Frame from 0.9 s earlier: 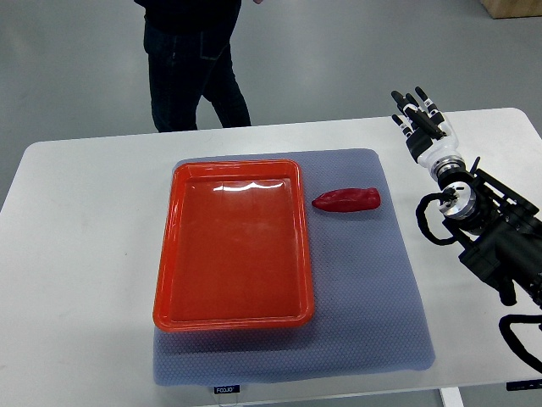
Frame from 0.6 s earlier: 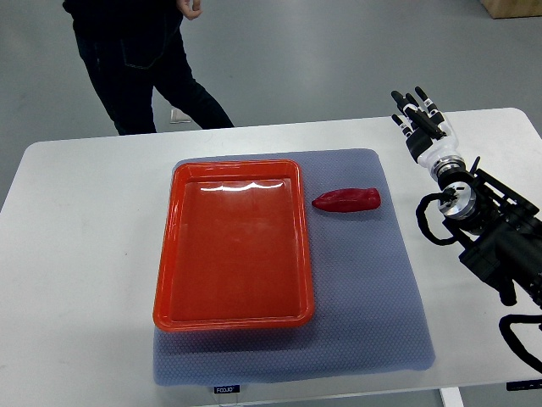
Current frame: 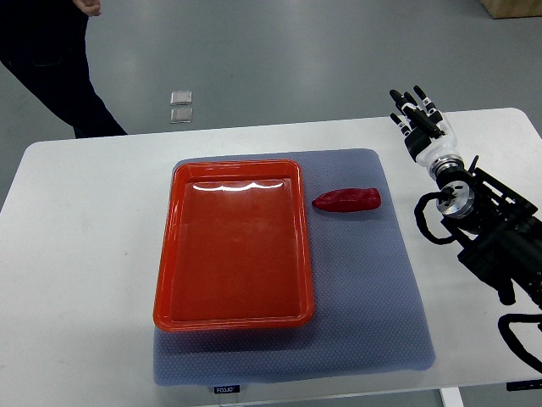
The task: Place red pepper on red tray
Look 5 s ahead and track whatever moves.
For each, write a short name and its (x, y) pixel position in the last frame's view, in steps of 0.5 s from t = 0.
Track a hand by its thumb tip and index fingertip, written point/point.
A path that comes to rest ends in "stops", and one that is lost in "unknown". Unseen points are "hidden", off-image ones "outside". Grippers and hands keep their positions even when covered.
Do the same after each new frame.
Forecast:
red pepper: (348, 200) (348, 200) (348, 200) (348, 200) (348, 200) (348, 200) (348, 200) (345, 190) (320, 168) (233, 191) (213, 210)
right robot hand: (392, 92)/(416, 87) (384, 78)/(410, 63) (326, 120)/(337, 69) (343, 168)/(323, 116) (354, 212)/(322, 168) (356, 213)/(327, 171) (362, 209)/(337, 177) (359, 199)/(340, 178) (335, 176)/(317, 155) (251, 197)/(228, 177) (234, 214)/(205, 190)
human hand on the left: (97, 7)/(91, 14) (20, 8)/(10, 10) outside outside outside outside outside outside outside outside outside

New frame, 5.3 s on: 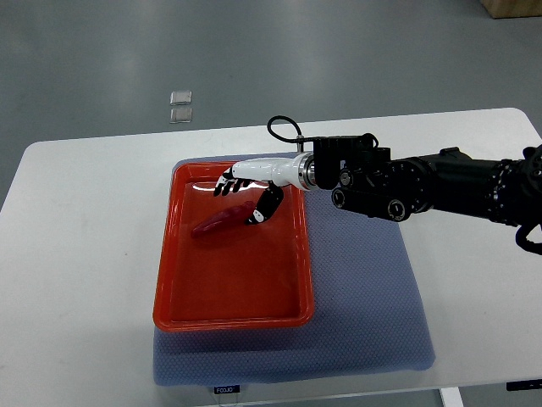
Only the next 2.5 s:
red pepper: (224, 220) (229, 231) stops
right robot hand: (246, 223)/(214, 194) (213, 196)/(179, 142) (231, 91)/(240, 39) (324, 62)/(349, 40) (351, 79)/(374, 68) (358, 84)/(382, 72)

